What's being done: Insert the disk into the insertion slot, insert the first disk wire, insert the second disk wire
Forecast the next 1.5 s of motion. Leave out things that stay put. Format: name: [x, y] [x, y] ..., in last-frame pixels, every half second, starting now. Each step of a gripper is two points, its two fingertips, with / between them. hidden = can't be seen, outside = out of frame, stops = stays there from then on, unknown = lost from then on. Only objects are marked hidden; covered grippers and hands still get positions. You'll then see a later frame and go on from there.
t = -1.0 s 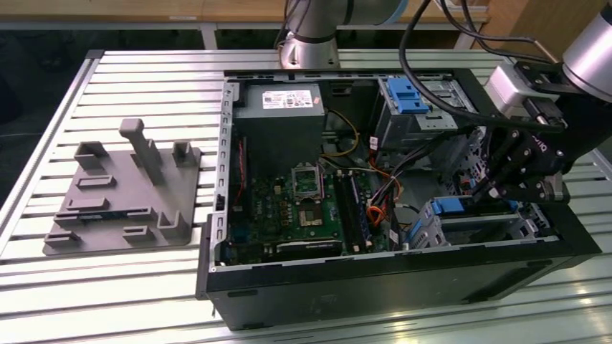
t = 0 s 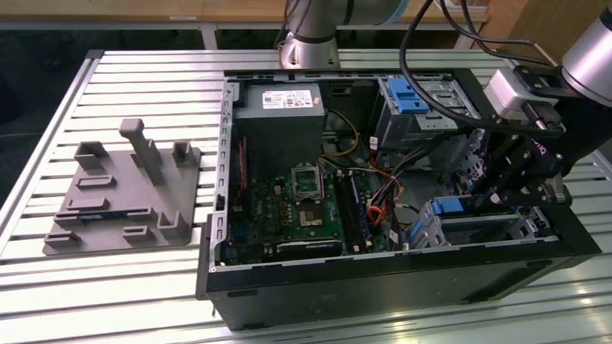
gripper: [476, 195]/[482, 207] [482, 188]/[488, 200] [490, 177]/[496, 189] [500, 168]/[502, 171]

